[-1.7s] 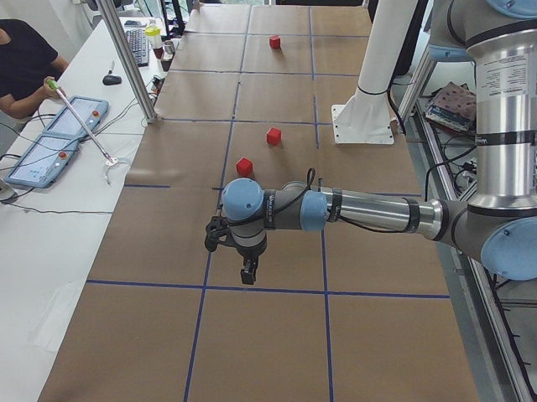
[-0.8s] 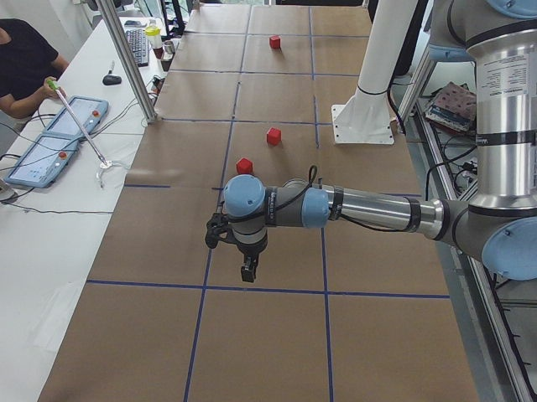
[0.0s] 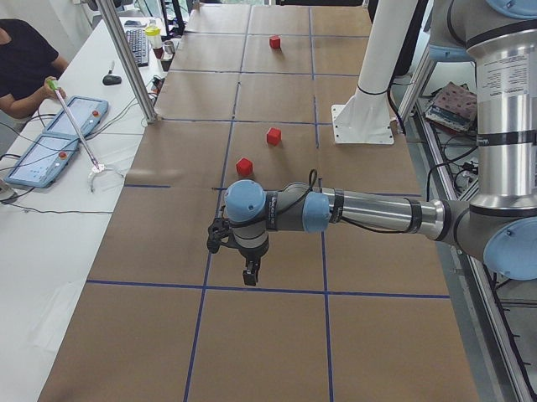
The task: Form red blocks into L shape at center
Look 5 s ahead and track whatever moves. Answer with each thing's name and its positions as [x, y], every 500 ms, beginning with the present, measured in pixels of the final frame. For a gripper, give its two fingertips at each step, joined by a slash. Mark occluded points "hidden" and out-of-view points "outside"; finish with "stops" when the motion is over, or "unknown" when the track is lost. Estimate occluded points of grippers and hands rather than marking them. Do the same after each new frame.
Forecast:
red cube: [275, 42] [275, 42] [275, 42] [275, 42] [275, 42] [274, 42] [273, 41] [273, 48] [276, 67] [278, 87] [281, 103]
robot's left gripper: [254, 280]/[260, 251] [254, 280]/[260, 250] [254, 279]/[260, 250] [253, 278]/[259, 248] [253, 276]/[259, 247] [252, 276]/[259, 247] [253, 276]/[259, 246] [252, 275]/[259, 246] [251, 275]/[258, 246] [246, 273]/[255, 244] [246, 272]/[255, 244]
robot's right gripper: [283, 8]/[282, 3] [283, 21]/[280, 14] [279, 35]/[274, 28] [279, 40]/[274, 32] [280, 44]/[275, 36] [280, 47]/[274, 40] [276, 48]/[273, 44] [273, 49]/[270, 44] [274, 70]/[273, 65] [276, 97]/[277, 92] [278, 113]/[279, 107]

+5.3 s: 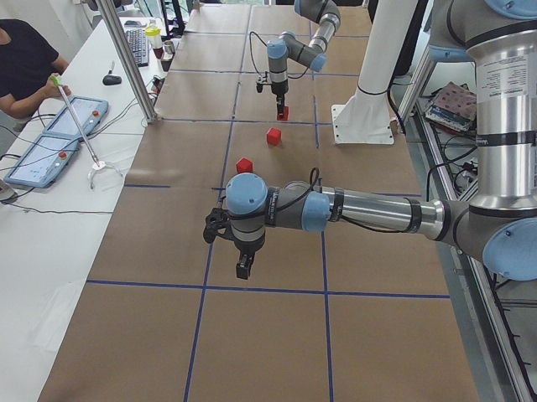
robot's left gripper: [246, 273]/[255, 245] [246, 274]/[255, 245] [246, 273]/[255, 245] [247, 274]/[255, 246] [247, 274]/[255, 246] [247, 265]/[257, 237] [239, 222]/[253, 199] [252, 177]/[263, 157] [274, 146]/[282, 130] [271, 135]/[280, 121] [269, 136]/[278, 125]
robot's right gripper: [280, 119]/[281, 113] [282, 123]/[283, 116] [283, 124]/[283, 117] [282, 124]/[283, 117] [282, 125]/[282, 115] [275, 114]/[276, 104] [273, 86]/[275, 79] [273, 73]/[276, 67] stops

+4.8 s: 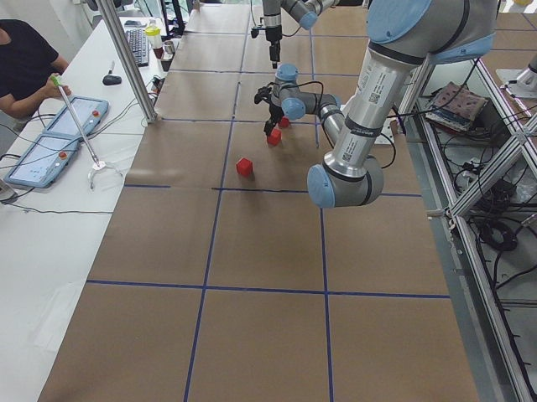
red cube: [274, 137] [274, 137] [271, 132] [268, 126] [264, 119] [268, 118] [272, 117] stops
robot's left gripper: [268, 135]/[278, 123] [270, 140]/[279, 128] [271, 140]/[278, 132] [265, 131]/[271, 124] [264, 124]/[266, 116] [269, 119]/[270, 112] [274, 120]/[274, 112] stops

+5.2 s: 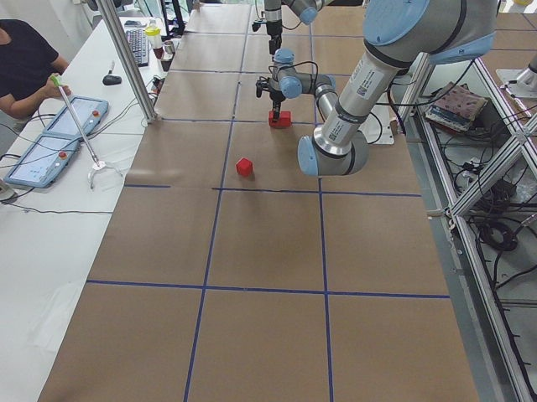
red cube: [244, 167] [244, 167] [244, 167] [244, 167] [244, 167] [244, 167] [244, 167] [244, 167] [244, 167] [245, 163] [247, 153]
robot's left gripper: [274, 123]/[275, 115] [275, 123]/[275, 115] [275, 122]/[275, 109] [266, 116]/[268, 102] [241, 133]/[250, 119] [235, 155]/[245, 141] [236, 166]/[245, 152] [235, 169]/[246, 155] [237, 171]/[248, 158] [241, 172]/[251, 158] [243, 167]/[249, 159]

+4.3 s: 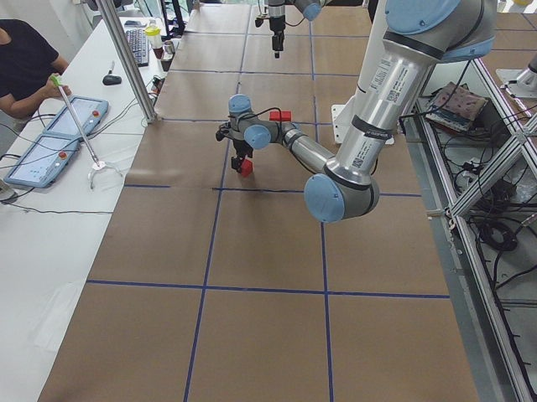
red cube: [244, 167] [246, 157] [249, 147] [256, 137] [269, 130] [273, 127] stops
robot's left gripper: [240, 172]/[250, 158] [243, 170]/[250, 161] [242, 158]/[248, 150] [254, 143]/[253, 134] [275, 136]/[268, 129] [280, 130]/[270, 126] stops

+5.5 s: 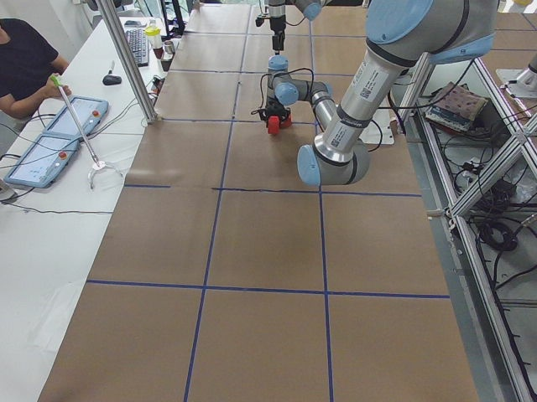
robot's left gripper: [279, 127]/[268, 127] [279, 126]/[268, 126] [279, 127]/[268, 126] [279, 127]/[269, 126] [280, 126]/[269, 126] [281, 127]/[269, 126] [285, 123]/[266, 122] [284, 111]/[266, 108] [281, 114]/[264, 104] [270, 133]/[262, 117] [249, 159]/[247, 140]
robot's right gripper: [278, 59]/[282, 53] [278, 59]/[282, 53] [278, 59]/[282, 53] [278, 59]/[282, 53] [278, 59]/[282, 53] [278, 59]/[282, 53] [278, 59]/[282, 53] [275, 56]/[280, 50] [270, 46]/[274, 41] [270, 38]/[274, 32] [268, 23]/[272, 17]

